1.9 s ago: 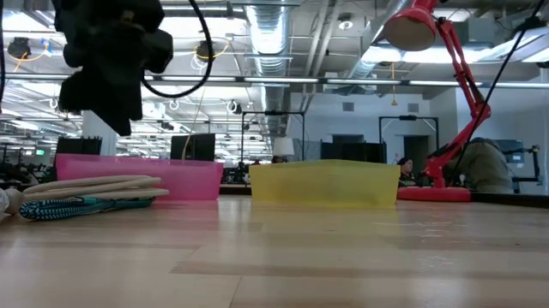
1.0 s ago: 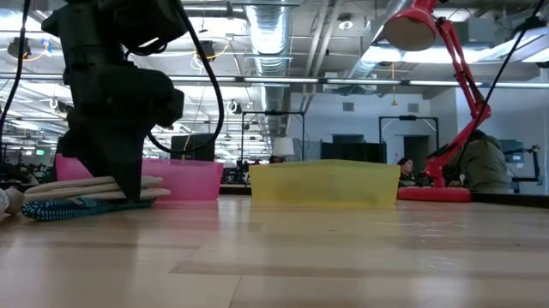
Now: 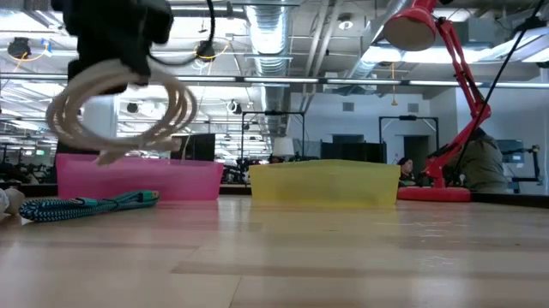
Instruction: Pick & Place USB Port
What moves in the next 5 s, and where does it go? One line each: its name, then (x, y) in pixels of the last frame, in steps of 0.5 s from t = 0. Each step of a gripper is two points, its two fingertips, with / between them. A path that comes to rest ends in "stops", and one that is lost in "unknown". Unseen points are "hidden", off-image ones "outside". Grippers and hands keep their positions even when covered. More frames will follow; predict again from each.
beige coiled cable: (122, 109) (157, 67) (167, 95) (169, 142) (173, 161) (166, 169) stops
robot's left gripper: (144, 84)/(145, 79) (179, 33)/(180, 29) (194, 82)/(196, 80) (195, 139)/(197, 138) (191, 165)/(193, 164) (191, 160)/(204, 153) (197, 76)/(200, 69) (184, 27)/(184, 27) (176, 28)/(176, 28) (115, 106)/(116, 106) (120, 118)/(122, 117)
robot's right gripper: outside outside outside outside (393, 2)/(393, 2) (393, 2)/(393, 2) (393, 2)/(393, 2) outside/(391, 0) stops

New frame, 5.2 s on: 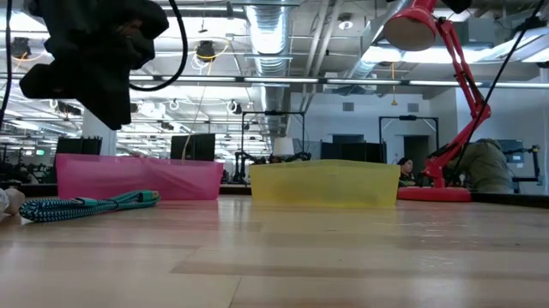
teal braided USB cable: (88, 206) (88, 206) (88, 206) (90, 206) (95, 205) (112, 177) (150, 102) (194, 14) (206, 1) (210, 2) (211, 3)
robot's left gripper: (118, 129)/(125, 124) (123, 127)/(136, 118) (135, 128)/(153, 116) (114, 186)/(139, 175) (121, 214)/(139, 208) (135, 204)/(135, 204) (183, 101)/(183, 100) (216, 13)/(216, 12) outside outside outside
robot's right gripper: outside (392, 1)/(392, 1) (392, 1)/(392, 1) (392, 1)/(392, 1) (392, 1)/(392, 1) (392, 1)/(392, 1) (392, 1)/(392, 1) outside outside outside/(329, 4) outside

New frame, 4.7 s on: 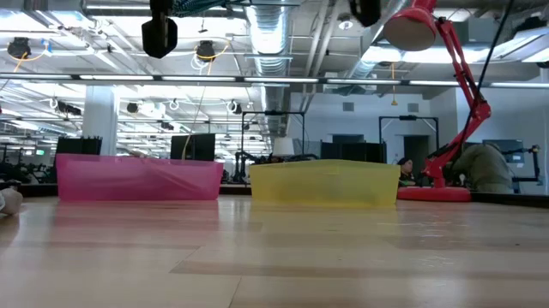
teal braided USB cable: (211, 3) (211, 3) (211, 3) (223, 10) (274, 37) (317, 103) (327, 156) (330, 182) (330, 193) stops
robot's left gripper: outside outside outside outside (228, 4)/outside (228, 4)/outside (228, 5)/outside (228, 6)/outside (227, 6)/outside outside outside
robot's right gripper: outside outside/(254, 2) outside outside (281, 6)/(281, 6) (325, 59)/(325, 59) (319, 132)/(319, 132) (318, 157)/(322, 158) (289, 78)/(294, 83) outside outside

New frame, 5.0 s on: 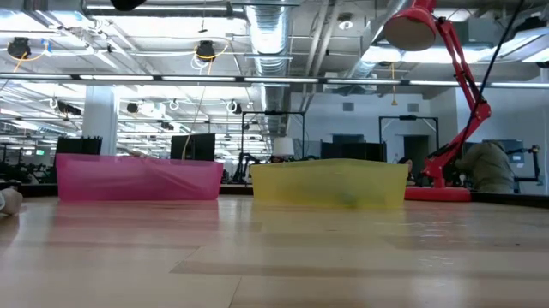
beige coiled cable: (6, 202) (6, 202) (6, 202) (6, 202) (6, 202) (9, 204) (25, 155) (89, 60) (167, 36) (161, 97) (128, 129)
robot's left gripper: outside outside outside outside outside outside outside (75, 68)/(75, 66) (160, 49)/(161, 48) (138, 100)/(138, 100) (105, 123)/(106, 123)
robot's right gripper: outside outside outside outside outside outside outside outside outside/(327, 0) (326, 1)/(326, 2) (329, 19)/(330, 19)

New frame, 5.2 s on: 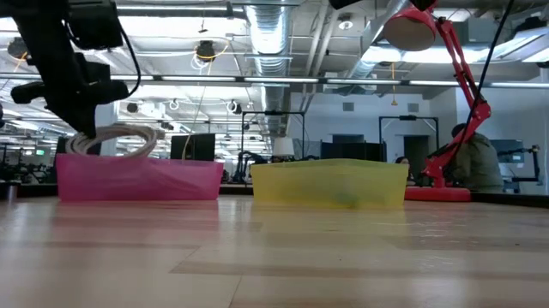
beige coiled cable: (114, 142) (113, 150) (120, 155) stops
robot's left gripper: (91, 137)/(92, 137) (88, 148)/(90, 148) (121, 143)/(131, 141) (148, 123)/(154, 120) (169, 67)/(170, 66) outside outside outside outside outside outside
robot's right gripper: (331, 21)/(331, 21) (331, 22)/(332, 22) (332, 21)/(332, 22) (335, 9)/(336, 10) outside outside outside outside outside outside outside

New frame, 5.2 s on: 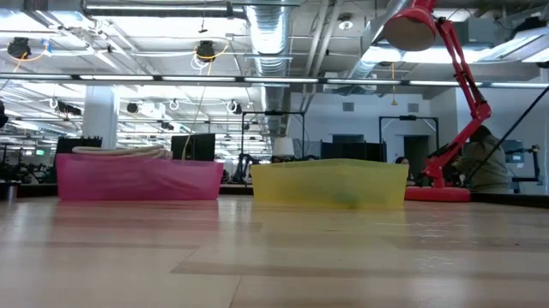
robot's left gripper: outside outside outside outside outside outside outside outside (142, 45)/(142, 45) (148, 81)/(147, 80) (148, 81)/(148, 81)
robot's right gripper: outside outside outside outside outside outside outside (450, 5)/(450, 5) (434, 35)/(434, 35) (427, 70)/(427, 70) (428, 77)/(428, 77)

